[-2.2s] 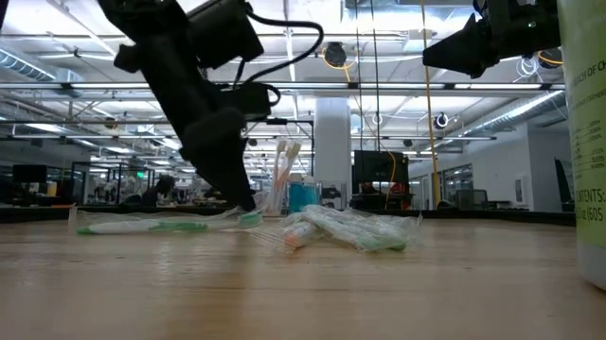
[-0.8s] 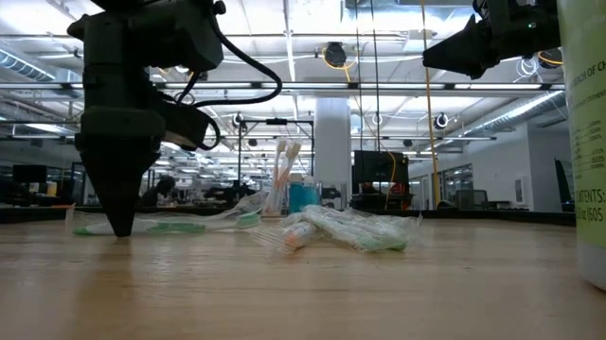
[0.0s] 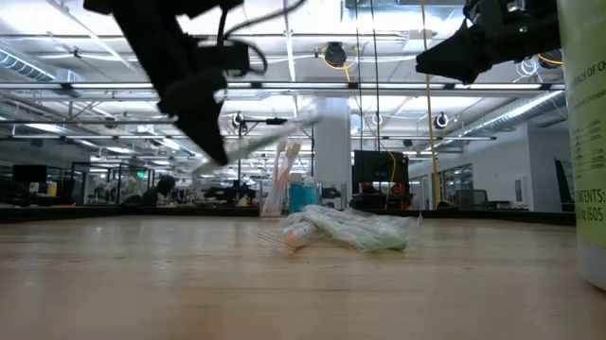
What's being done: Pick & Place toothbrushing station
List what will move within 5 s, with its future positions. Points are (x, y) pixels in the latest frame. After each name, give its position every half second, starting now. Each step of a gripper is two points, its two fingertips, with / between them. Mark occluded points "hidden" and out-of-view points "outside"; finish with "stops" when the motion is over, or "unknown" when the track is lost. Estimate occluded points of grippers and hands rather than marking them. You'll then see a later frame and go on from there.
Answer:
wrapped green toothbrush: (258, 144) (299, 102) (341, 60) (340, 63) (339, 63) (340, 60) (338, 59) (334, 76) (339, 102) (346, 130) (335, 128)
robot's left gripper: (222, 163)/(222, 163) (316, 77)/(316, 77) (328, 91)/(329, 91) (329, 89)/(329, 89) (329, 89)/(330, 88) (330, 87)/(331, 86) (318, 48)/(327, 38) (279, 43)/(288, 27) (270, 73)/(278, 62) (264, 86)/(275, 77) (266, 84)/(277, 74)
robot's right gripper: (416, 59)/(416, 67) (392, 17)/(385, 32) (370, 19)/(366, 35) (359, 4)/(352, 22) (356, 8)/(353, 18) (355, 9)/(355, 10) (355, 13)/(355, 13) (337, 38)/(337, 38) (340, 67)/(341, 67) (348, 105)/(349, 105) (337, 91)/(337, 91)

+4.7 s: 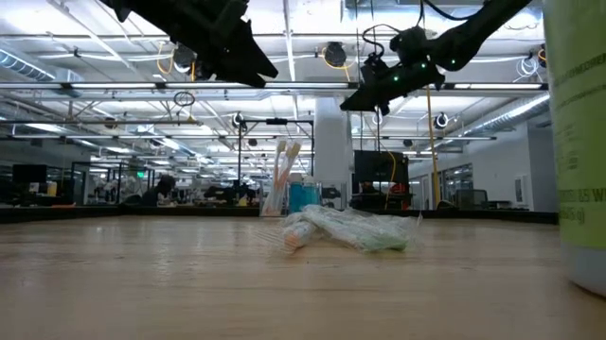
wrapped green toothbrush: (346, 138) (328, 121) (314, 151) (322, 148) (332, 159) (337, 162) (337, 167) (338, 172) (339, 177) (339, 180) (339, 182)
clear plastic toothbrush holder: (303, 199) (303, 199) (303, 199) (303, 199) (303, 199) (305, 199) (311, 199) (317, 199) stops
green-labelled wipes canister: (580, 144) (579, 145) (579, 145) (579, 145) (586, 141) (597, 135) hidden hidden hidden hidden hidden
robot's left gripper: (266, 84)/(277, 74) (266, 84)/(277, 74) (265, 85)/(276, 75) (264, 86)/(274, 76) (264, 87)/(274, 77) (263, 87)/(274, 77) (263, 88)/(273, 78) (263, 88)/(273, 78) (265, 99)/(278, 87) (282, 189)/(295, 172) (271, 201)/(287, 185)
robot's right gripper: (342, 106)/(343, 106) (323, 90)/(323, 91) (313, 120)/(313, 120) (317, 111)/(317, 111) (325, 130)/(326, 130) (337, 135)/(338, 135) (342, 135)/(343, 135) (339, 130)/(345, 130) (343, 71)/(353, 73) (363, 31)/(369, 35) (361, 42)/(368, 46)

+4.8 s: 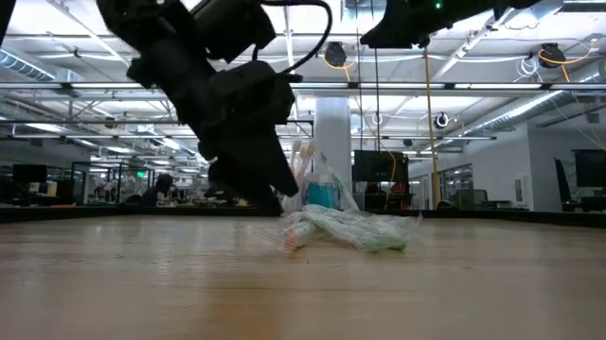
wrapped orange toothbrush: (301, 233) (289, 233) (276, 232) (175, 225) (169, 225) (169, 225) (169, 225) (170, 223) (172, 221) (236, 134) (284, 87)
wrapped green toothbrush: (339, 228) (339, 229) (339, 230) (270, 228) (251, 226) (251, 226) (248, 225) (245, 224) (241, 224) (255, 164) (227, 226)
wrapped green toothbrush: (350, 231) (350, 231) (350, 231) (301, 226) (283, 225) (283, 225) (279, 226) (274, 225) (268, 224) (300, 192) (329, 232)
robot's left gripper: (282, 210)/(295, 189) (277, 237)/(304, 226) (213, 252)/(245, 265) (109, 190)/(127, 222) (172, 156)/(194, 174) (261, 185)/(274, 190) (255, 216)/(268, 221) (255, 230)/(265, 233) (259, 231)/(260, 232) (313, 100)/(313, 99) (331, 40)/(331, 40)

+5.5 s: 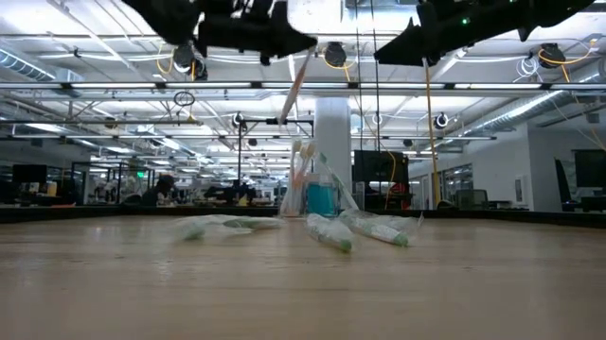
wrapped orange toothbrush: (296, 84) (296, 113) (295, 141) (294, 170) (301, 170) (307, 170) (309, 170) (309, 170) (308, 172) (311, 164) (298, 147)
robot's left gripper: (316, 43)/(316, 43) (308, 98)/(308, 98) (304, 114)/(304, 114) (306, 127)/(309, 126) (307, 108)/(320, 103) (288, 87)/(303, 82) (321, 124)/(335, 124) (327, 137)/(341, 139) (326, 145)/(339, 148) (330, 138)/(334, 139) (328, 105)/(328, 105)
robot's right gripper: (376, 56)/(379, 60) (377, 48)/(380, 52) (378, 52)/(381, 56) (378, 53)/(381, 57) (378, 53)/(381, 57) (375, 67)/(379, 70) (376, 67)/(380, 70) (376, 65)/(381, 69) (376, 65)/(381, 69) (376, 65)/(381, 69) (377, 70)/(382, 73)

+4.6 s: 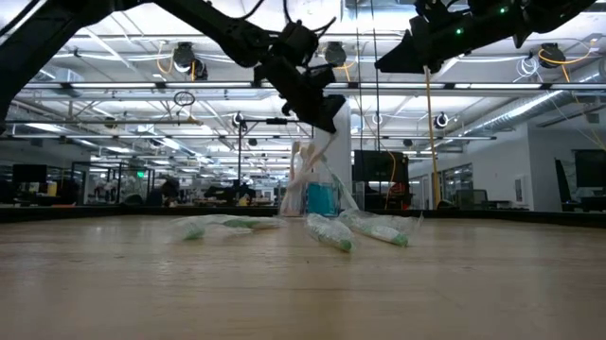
wrapped orange toothbrush: (312, 162) (294, 144) (280, 136) (282, 162) (282, 175) stops
wrapped green toothbrush: (227, 226) (227, 226) (227, 226) (227, 226) (227, 226) (227, 226) (227, 226) (227, 226) (201, 224) (202, 223) (212, 222)
robot's left gripper: (332, 130)/(333, 130) (320, 99)/(320, 99) (276, 101)/(276, 101) (281, 134)/(281, 134) (277, 142)/(280, 141) (267, 118)/(282, 112) (264, 118)/(274, 112) (244, 179)/(253, 165) (156, 238)/(156, 223) (247, 195)/(257, 189) (233, 139)/(239, 151)
robot's right gripper: (376, 66)/(381, 69) (377, 70)/(382, 73) (377, 68)/(381, 71) (376, 67)/(381, 71) (376, 67)/(381, 71) (377, 67)/(381, 71) (372, 60)/(371, 68) (374, 79)/(371, 86) (374, 80)/(371, 86) (378, 87)/(375, 94) (379, 84)/(376, 92)

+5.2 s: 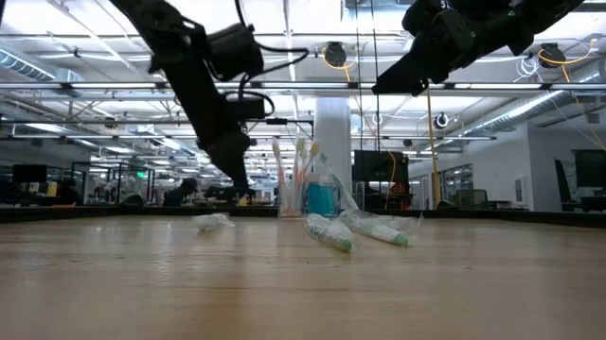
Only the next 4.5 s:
wrapped green toothbrush: (212, 222) (188, 221) (163, 221) (140, 222) (140, 222) (163, 204) (266, 115) (316, 53) stops
robot's left gripper: (240, 177)/(247, 186) (200, 227)/(205, 235) (112, 202)/(124, 199) (134, 202)/(153, 199) (95, 239)/(118, 245) (114, 239)/(115, 239) (272, 113)/(273, 113) (309, 82)/(309, 82) stops
robot's right gripper: (379, 81)/(375, 89) (379, 81)/(375, 89) (379, 81)/(375, 89) (379, 81)/(375, 89) (379, 81)/(375, 89) (379, 82)/(375, 90) (363, 49)/(361, 57) (349, 5)/(344, 22) (339, 1)/(336, 19) outside/(329, 12)

